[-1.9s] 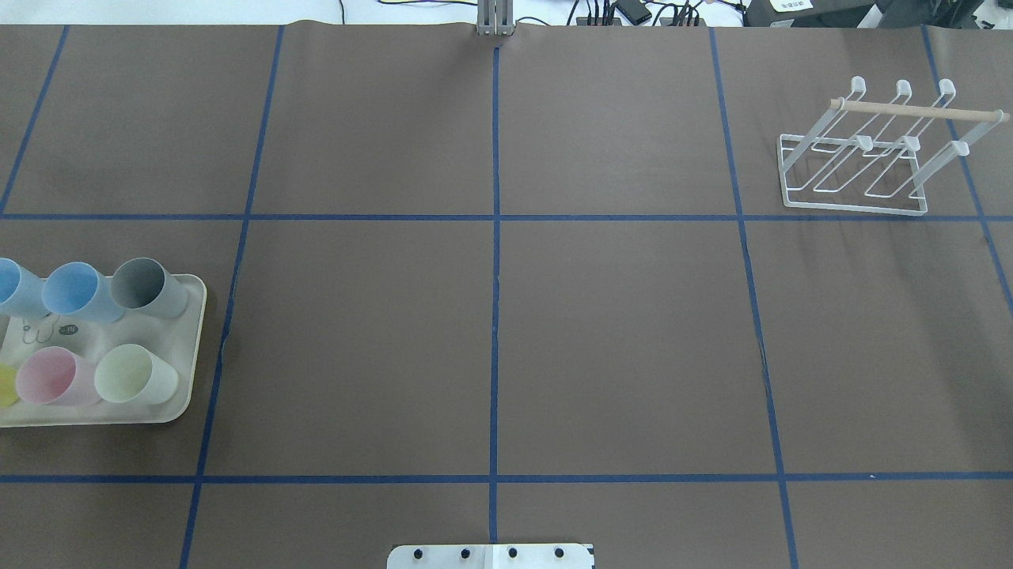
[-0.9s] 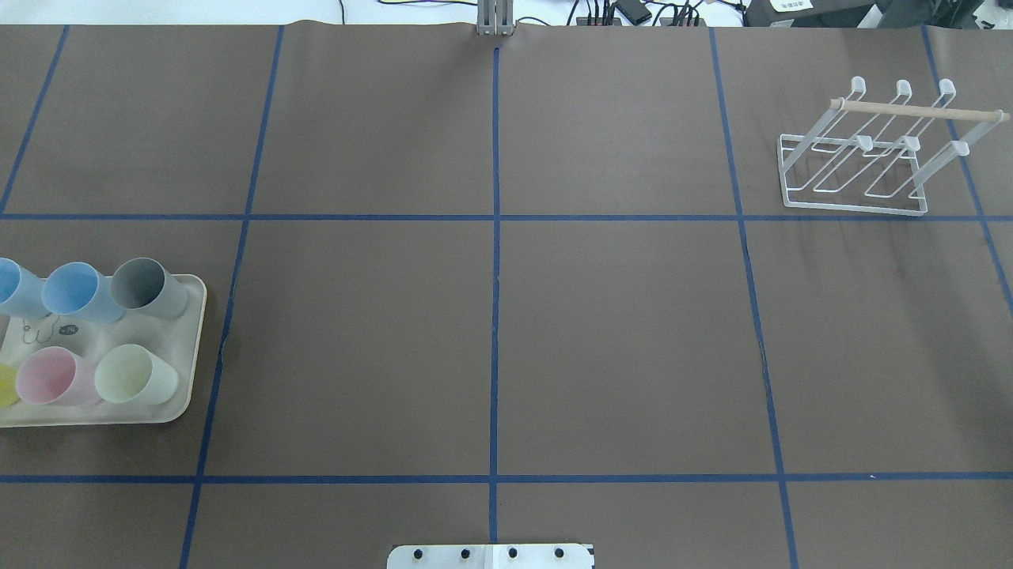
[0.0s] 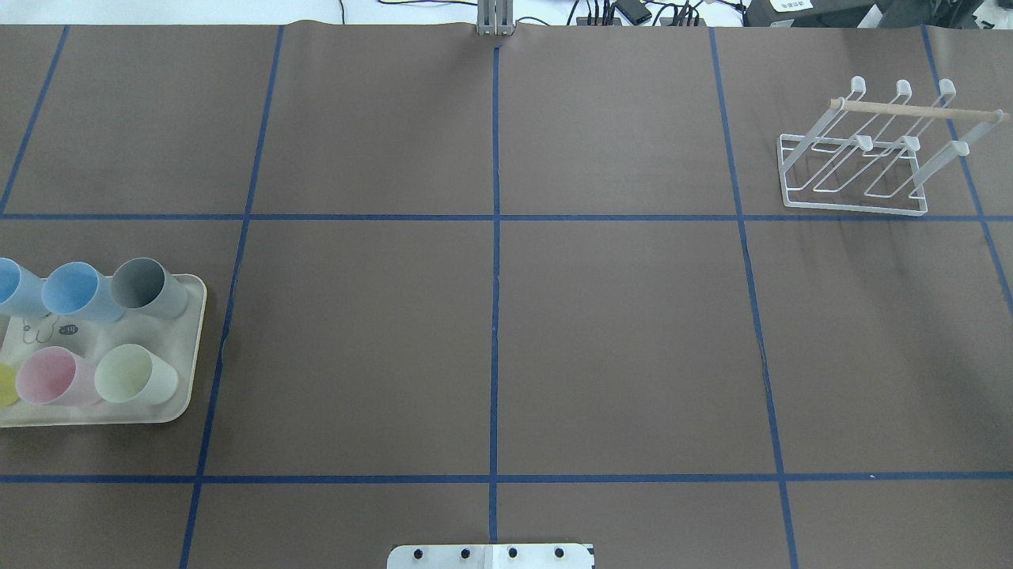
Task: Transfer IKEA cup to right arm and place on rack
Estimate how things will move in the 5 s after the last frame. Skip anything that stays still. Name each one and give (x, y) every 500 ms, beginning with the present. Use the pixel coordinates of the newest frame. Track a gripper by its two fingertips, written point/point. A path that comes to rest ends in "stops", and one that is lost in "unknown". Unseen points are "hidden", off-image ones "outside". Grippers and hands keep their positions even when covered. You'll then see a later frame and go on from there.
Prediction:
light blue cup: (19, 291) (19, 291) (19, 291) (19, 291) (19, 291) (19, 291) (19, 291) (5, 267) hidden hidden (67, 47)
robot's left gripper: outside outside outside outside outside outside outside/(3, 286) outside outside outside (36, 62)/(37, 62)
robot's right gripper: outside (996, 156)/outside (959, 146)/outside (923, 136)/(986, 137) (912, 127)/(976, 130) (910, 126)/(974, 130) (909, 125)/(973, 129) (907, 119)/(972, 126) (881, 104)/(949, 112) (779, 94)/(847, 108) (707, 89)/(772, 115)

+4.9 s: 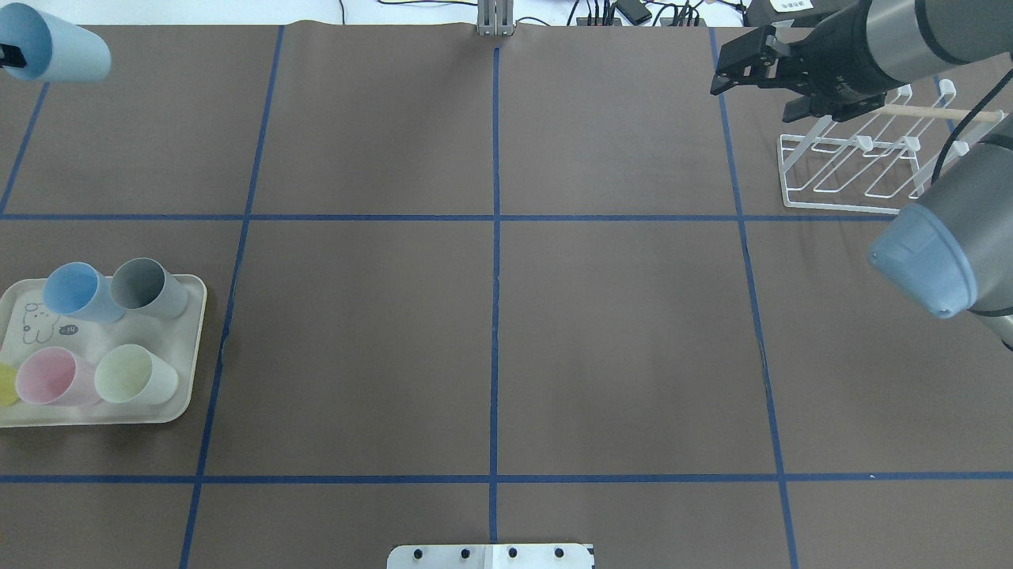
light blue cup: (54, 46) (170, 53) (266, 51) (311, 31) (369, 32) (411, 44) (427, 68) (442, 87) (456, 93) (475, 104) (486, 111)
robot's left gripper: (20, 59)/(21, 58) (166, 90)/(166, 89) (258, 84)/(258, 82) (286, 61)/(286, 59) (380, 78)/(379, 76) (409, 85)/(408, 83) (422, 103)/(421, 101) (438, 128)/(437, 126) (456, 136)/(455, 134) (472, 144)/(472, 143) (483, 152)/(482, 150)
robot's right gripper: (715, 90)/(780, 115) (651, 78)/(708, 117) (595, 65)/(635, 117) (560, 54)/(587, 116) (513, 52)/(533, 121) (500, 59)/(520, 129) (497, 65)/(517, 134) (496, 66)/(516, 134) (496, 69)/(516, 136) (494, 68)/(514, 136) (485, 59)/(506, 129)

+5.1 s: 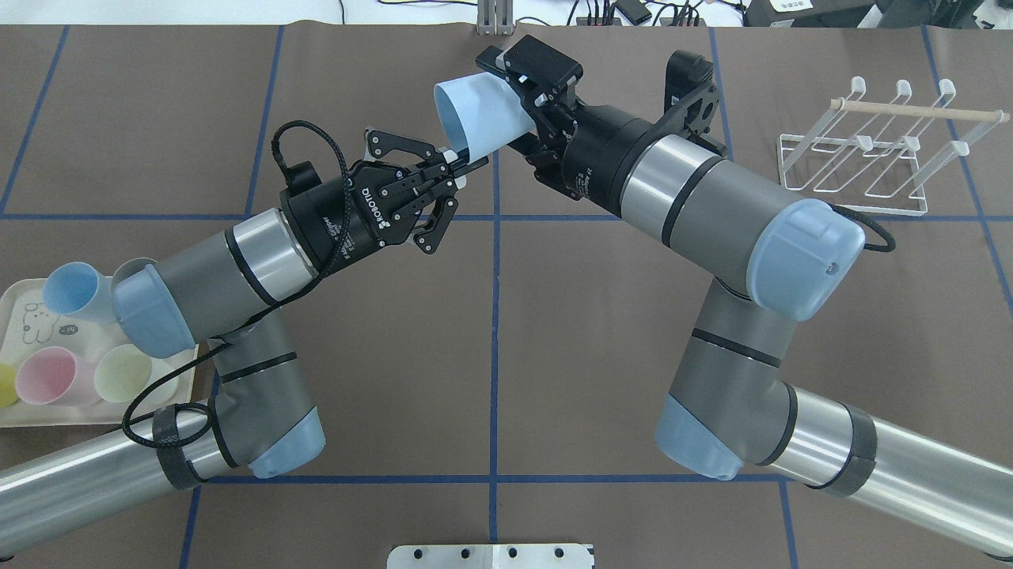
light blue cup: (488, 112) (488, 111) (480, 120) (512, 89) (546, 56) (655, 37) (806, 26) (915, 54) (998, 106) (1002, 132) (992, 134)
robot's left gripper: (484, 153)/(483, 151) (485, 151)/(484, 149) (489, 153)/(485, 144) (491, 190)/(459, 112) (485, 191)/(453, 111) (475, 179)/(447, 101) (459, 171)/(456, 101) (410, 177)/(427, 121) (388, 186)/(410, 133) stops
robot's right gripper: (484, 59)/(505, 129) (484, 63)/(506, 131) (480, 70)/(497, 122) (481, 65)/(498, 117) (531, 14)/(542, 69) outside/(674, 10) outside (936, 27)/(971, 45) outside (1006, 99)/outside (980, 107)/outside

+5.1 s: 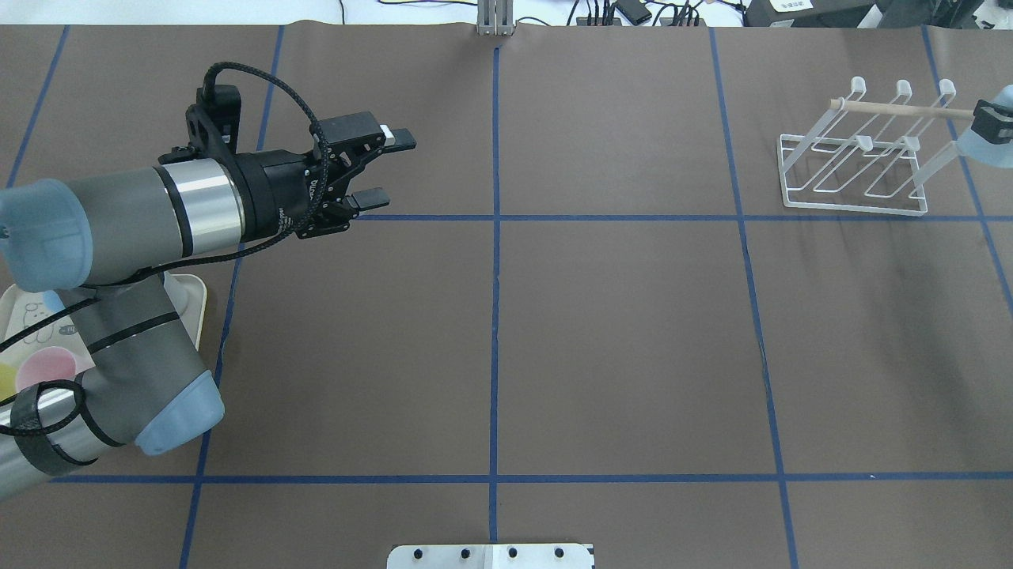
light blue cup: (991, 133) (986, 136) (983, 137) (983, 130) (989, 116) (996, 104) (1004, 104) (1006, 108) (999, 116) (988, 125) (981, 128)
robot's right gripper: (978, 107)/outside (966, 118)/outside (956, 120)/(1007, 118) (958, 111)/(1010, 108) (966, 95)/outside (978, 80)/outside (1000, 71)/outside (1000, 75)/outside (984, 91)/outside (965, 111)/outside (949, 115)/(1006, 116)

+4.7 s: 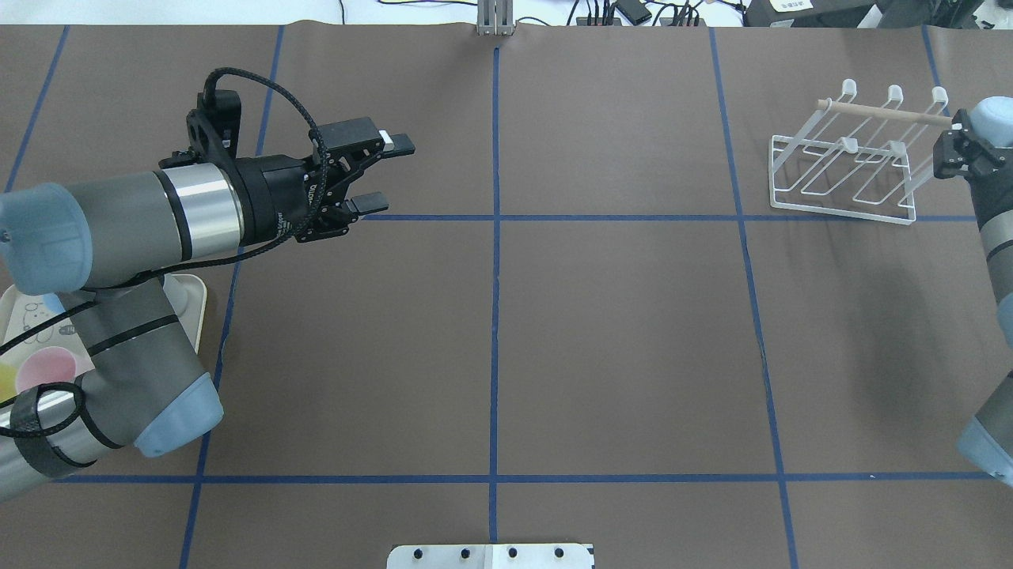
light blue cup: (985, 128) (979, 128) (974, 128) (970, 129) (970, 130) (976, 125) (981, 121) (956, 150) (934, 166) stops
robot's left gripper: (386, 197)/(410, 146) (385, 198)/(409, 147) (387, 199)/(410, 148) (387, 199)/(411, 148) (387, 199)/(411, 147) (388, 199)/(412, 147) (389, 199)/(412, 147) (389, 199)/(412, 147) (389, 199)/(412, 147) (370, 196)/(396, 143) (261, 158)/(302, 119)
robot's right gripper: (960, 114)/outside (946, 115)/(1003, 116) (942, 114)/(998, 115) (942, 116)/(998, 117) (940, 117)/(996, 117) (951, 111)/(1008, 113) (954, 106)/(1009, 108) (954, 102)/(1011, 104) (944, 104)/outside (933, 97)/(1008, 98) (947, 117)/outside

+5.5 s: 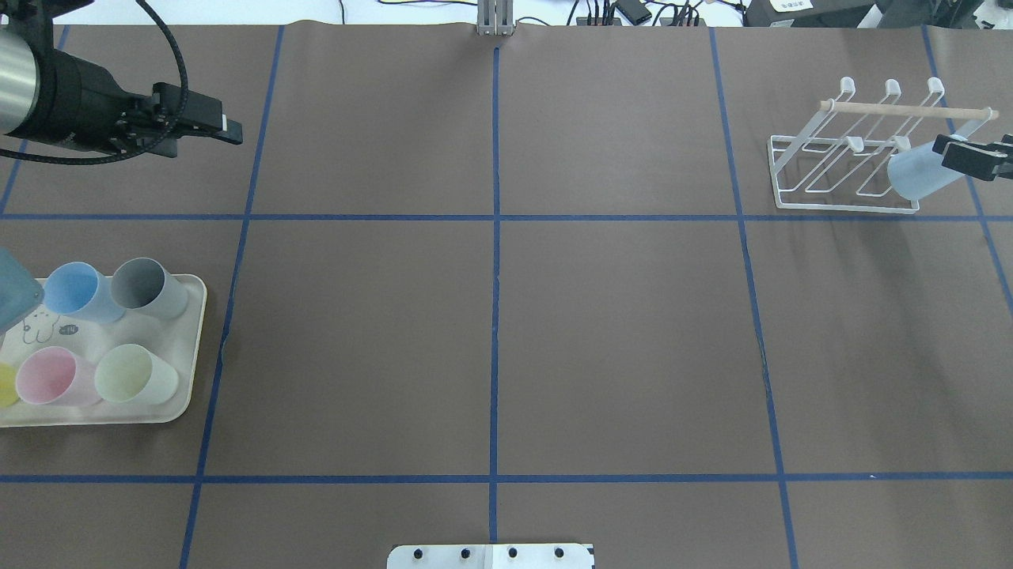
robot's left gripper: (179, 148)/(238, 137) (103, 159)/(166, 181) (8, 161)/(65, 196) outside/(48, 223) (4, 221)/(58, 247) (25, 240)/(75, 267) (18, 248)/(69, 274) (19, 254)/(70, 280) (28, 261)/(76, 287) (46, 277)/(63, 286) (68, 290)/(69, 291)
robot's right gripper: (936, 140)/(996, 140) (892, 114)/(940, 128) (834, 67)/(868, 108) (812, 46)/(841, 96) stops

